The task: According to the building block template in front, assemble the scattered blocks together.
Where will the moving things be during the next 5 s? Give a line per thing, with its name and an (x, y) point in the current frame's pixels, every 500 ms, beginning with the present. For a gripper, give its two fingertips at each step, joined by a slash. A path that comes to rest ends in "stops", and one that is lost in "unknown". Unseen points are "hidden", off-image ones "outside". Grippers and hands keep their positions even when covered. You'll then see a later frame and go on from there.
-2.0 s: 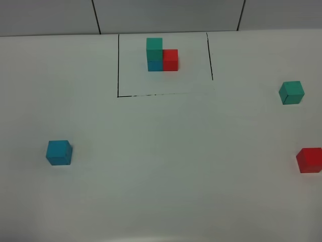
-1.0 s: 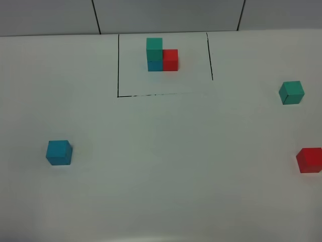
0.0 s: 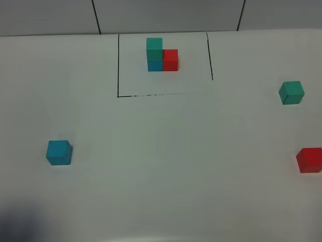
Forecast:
blue cube: (59, 153) (59, 153) (59, 153) (59, 153) (59, 153) (59, 149) (58, 142) (90, 114) (145, 107) (163, 110) (173, 120)
left gripper: outside (0, 131)/(32, 133) (21, 139)/(59, 140) (33, 149)/(75, 149) (34, 156)/(76, 156) (40, 154)/(74, 156) (44, 145)/(68, 150) (82, 117)/(93, 124) (143, 106)/(147, 118) (162, 106)/(161, 122) (173, 115)/(171, 132)

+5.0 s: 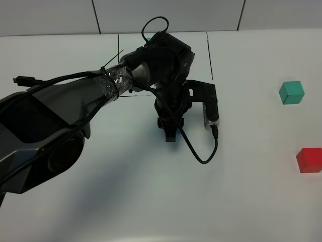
left gripper: (174, 115)/(172, 133) (175, 115)/(173, 132) (175, 115)/(173, 132) (175, 110)/(173, 135) (159, 95)/(164, 116) (122, 71)/(141, 79) (54, 31)/(92, 48) (0, 28)/(39, 36) outside outside outside

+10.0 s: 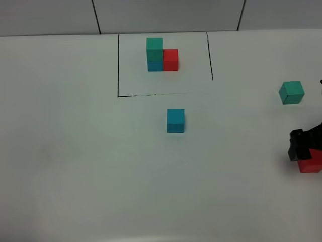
red cube: (310, 160) (308, 157) (306, 154) (304, 151) (256, 126) (220, 113) (207, 119) (201, 123) (197, 122) (196, 121) (194, 121)
right gripper: (292, 160)/(321, 159) (294, 160)/(320, 156) (296, 159)/(317, 152) (298, 159)/(315, 149) (255, 135)/(260, 121) (223, 123)/(222, 106) (210, 128)/(209, 111) (204, 132)/(203, 116) (200, 131)/(199, 114) (199, 131)/(197, 114) (197, 131)/(196, 114)

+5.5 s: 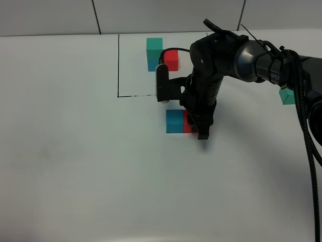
green cube: (292, 93) (292, 93) (292, 93) (292, 93) (292, 93) (292, 93) (292, 93) (292, 93) (293, 93) (256, 93) (200, 100)
right gripper: (196, 131)/(194, 114) (196, 131)/(194, 114) (195, 137)/(193, 112) (214, 127)/(223, 102) (247, 104)/(273, 90) (279, 82)/(320, 79) (276, 94)/(315, 90) (279, 98)/(309, 94) (284, 99)/(304, 94) (255, 104)/(260, 89) (203, 112)/(202, 94)

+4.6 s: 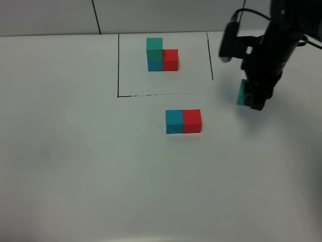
green cube: (248, 93) (188, 102) (170, 106) (170, 106) (174, 108) (176, 111) stops
right gripper: (249, 105)/(252, 88) (192, 113)/(189, 95) (173, 117)/(171, 99) (173, 116)/(171, 99) (177, 119)/(175, 101) (178, 121)/(176, 104) (177, 122)/(175, 104) stops

